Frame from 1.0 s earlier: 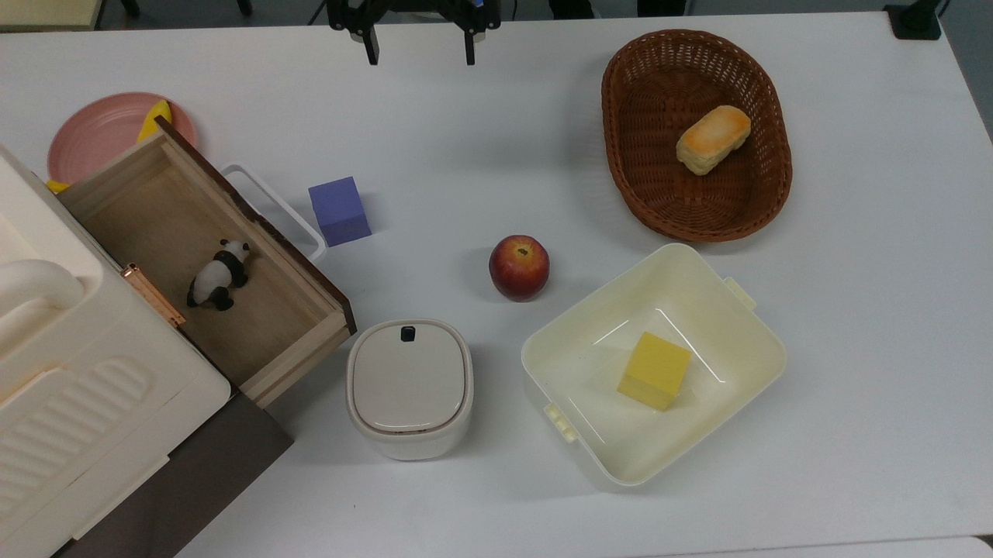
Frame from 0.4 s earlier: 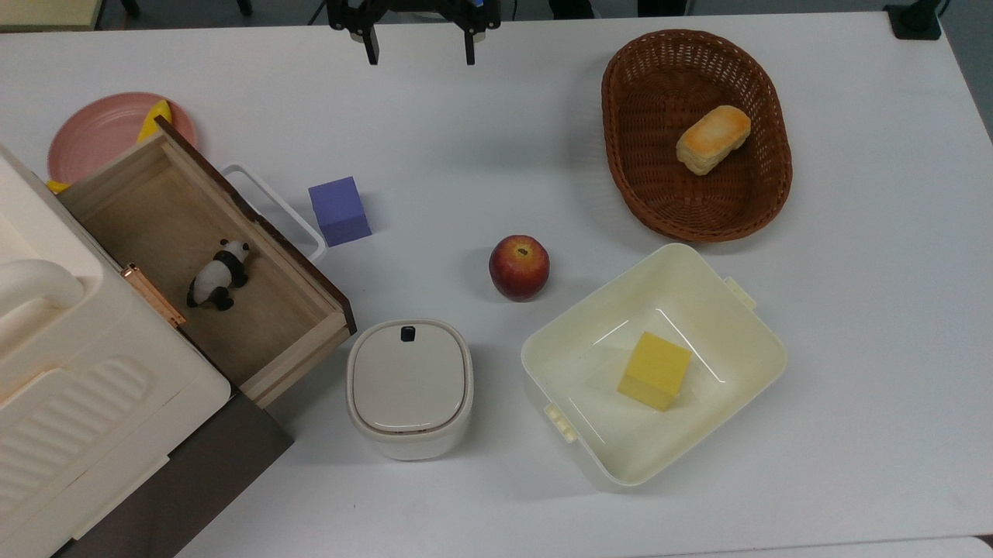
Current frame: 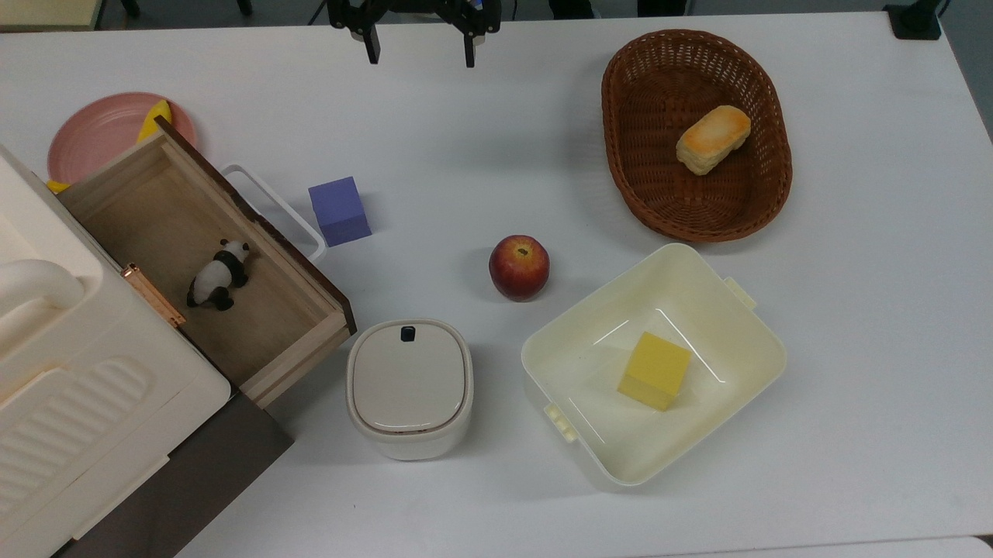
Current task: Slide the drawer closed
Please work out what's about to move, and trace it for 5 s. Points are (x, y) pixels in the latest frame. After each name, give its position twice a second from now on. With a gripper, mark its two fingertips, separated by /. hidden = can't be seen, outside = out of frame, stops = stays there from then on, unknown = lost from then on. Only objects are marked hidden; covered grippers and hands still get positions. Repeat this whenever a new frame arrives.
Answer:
wooden drawer with white handle: (203, 263) (203, 263) (203, 263) (203, 263) (203, 263) (203, 263) (202, 264) (197, 267) (185, 274) (158, 290) (122, 316)
toy panda: (220, 274) (220, 274) (220, 274) (220, 274) (220, 274) (220, 274) (219, 275) (214, 279) (203, 286) (188, 295) hidden
gripper: (379, 59)/(467, 62) (414, 72)/(436, 73) (425, 74)/(426, 74) (407, 114)/(408, 115) (375, 179)/(375, 179) (346, 202)/(346, 202) (325, 216)/(325, 216) (307, 224)/(307, 225) (301, 228)/(301, 229) (266, 245)/(266, 245) (224, 260)/(224, 261)

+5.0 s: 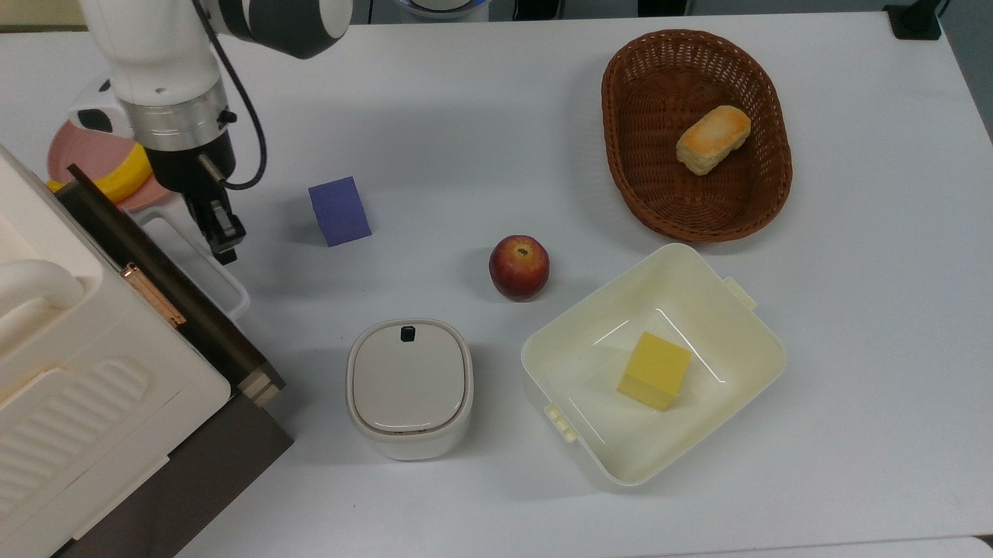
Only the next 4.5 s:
wooden drawer with white handle: (124, 315) (99, 330) stops
gripper: (228, 260)/(228, 260) (193, 265)/(194, 266) (193, 266)/(193, 266) (192, 267)/(192, 268) (298, 294)/(299, 295) (396, 216)/(396, 216) (365, 76)/(417, 77) (332, 46)/(422, 46) (342, 29)/(431, 29) (341, 23)/(429, 22)

